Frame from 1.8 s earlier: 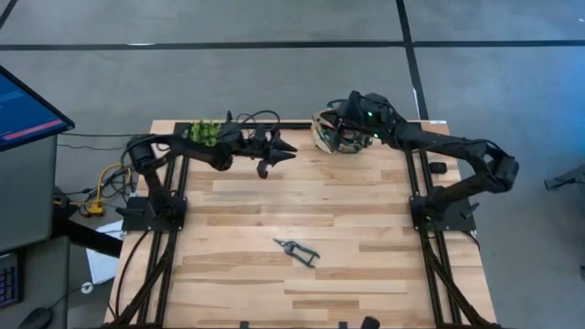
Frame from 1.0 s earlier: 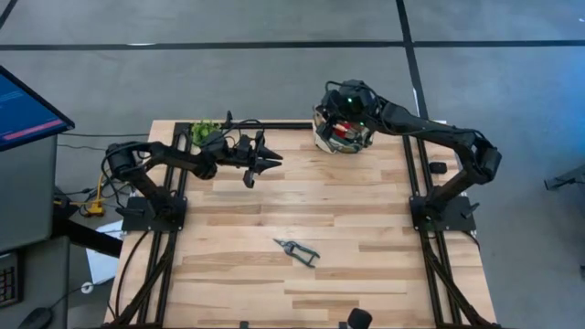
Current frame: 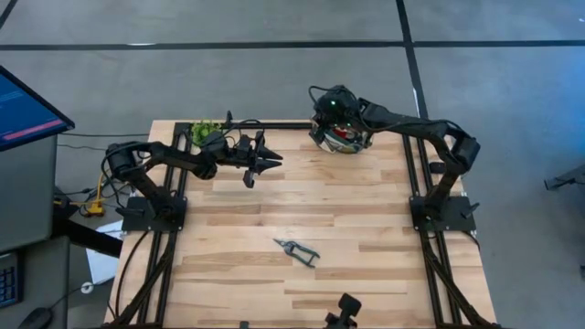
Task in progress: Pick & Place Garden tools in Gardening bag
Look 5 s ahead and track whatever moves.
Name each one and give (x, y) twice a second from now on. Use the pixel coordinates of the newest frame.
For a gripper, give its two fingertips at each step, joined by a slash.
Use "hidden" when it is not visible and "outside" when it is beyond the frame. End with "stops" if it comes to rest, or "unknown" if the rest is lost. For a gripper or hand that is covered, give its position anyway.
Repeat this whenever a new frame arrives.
robot's left gripper: (283, 159)/(282, 163) (283, 159)/(282, 163) (283, 159)/(282, 163) (283, 159)/(282, 163) (283, 159)/(282, 163) (283, 159)/(282, 164) (283, 159)/(282, 163) (283, 159)/(282, 163) (283, 162)/(282, 166) (277, 180)/(277, 180) (263, 205)/(263, 205)
robot's right gripper: (313, 119)/(313, 119) (316, 121)/(316, 121) (314, 122)/(317, 118) (319, 115)/(324, 107) (328, 121)/(330, 117) (327, 137)/(327, 135) (325, 147)/(325, 147) (324, 150)/(324, 150) (339, 158)/(339, 158) (338, 182)/(338, 182) (324, 201)/(324, 201)

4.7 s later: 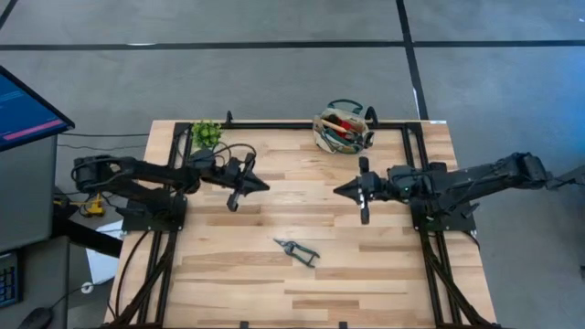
robot's left gripper: (271, 187)/(271, 188) (261, 211)/(261, 211) (261, 218)/(261, 218) (260, 231)/(260, 231) stops
robot's right gripper: (334, 191)/(334, 191) (320, 208)/(320, 208) (314, 225)/(314, 225) (308, 230)/(308, 230) (307, 228)/(307, 228) (309, 230)/(309, 230) (314, 232)/(314, 232) (306, 245)/(306, 245) (306, 256)/(308, 251) (307, 255)/(312, 243) (306, 251)/(309, 243)

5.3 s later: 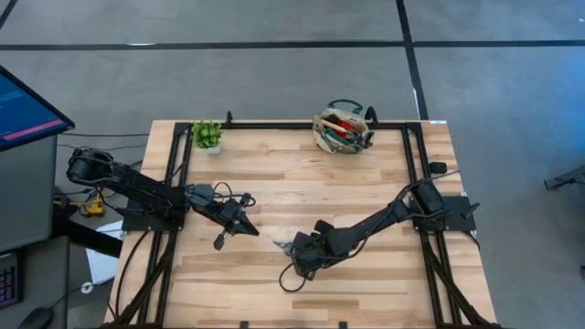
green-handled pruning snips: (297, 252) (301, 248) (305, 244) (316, 208) (331, 152) (336, 132) (338, 124) (338, 124) (337, 124) stops
robot's left gripper: (259, 235)/(259, 235) (259, 235)/(259, 235) (259, 235)/(259, 235) (259, 235)/(259, 235) (260, 233)/(260, 233) (267, 200)/(267, 201) (267, 181)/(267, 181) (265, 170)/(265, 171) (264, 166)/(264, 166) stops
robot's right gripper: (305, 254)/(308, 246) (308, 252)/(308, 251) (314, 247)/(314, 246) (328, 211)/(329, 211) (350, 153)/(350, 152) (356, 116)/(356, 115) (352, 126)/(353, 125) (355, 124)/(356, 124) (356, 126)/(356, 125) (350, 129)/(352, 126) (352, 125)/(356, 118)

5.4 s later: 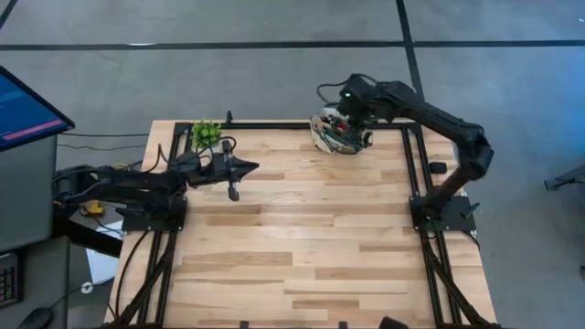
robot's left gripper: (260, 165)/(260, 165) (253, 172)/(253, 173) (248, 167)/(248, 168) (247, 168)/(247, 168) (247, 168)/(247, 168) (246, 161)/(246, 161) (228, 146)/(228, 146) (220, 155)/(220, 155) (209, 161)/(209, 161) (211, 164)/(211, 164) (222, 170)/(222, 170)
robot's right gripper: (353, 122)/(353, 121) (344, 142)/(344, 142) (367, 154)/(367, 154) (384, 160)/(384, 160) (388, 162)/(388, 162) (386, 164)/(386, 164) (386, 164)/(386, 164) (386, 165)/(386, 165) (386, 165)/(386, 165) (386, 165)/(386, 165) (372, 173)/(372, 173)

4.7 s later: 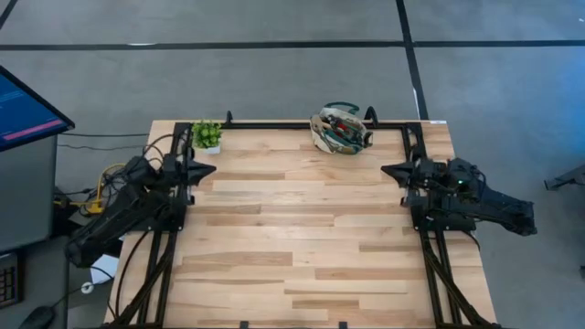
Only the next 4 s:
robot's right gripper: (382, 167)/(382, 167) (370, 174)/(370, 174) (367, 183)/(367, 183) stops

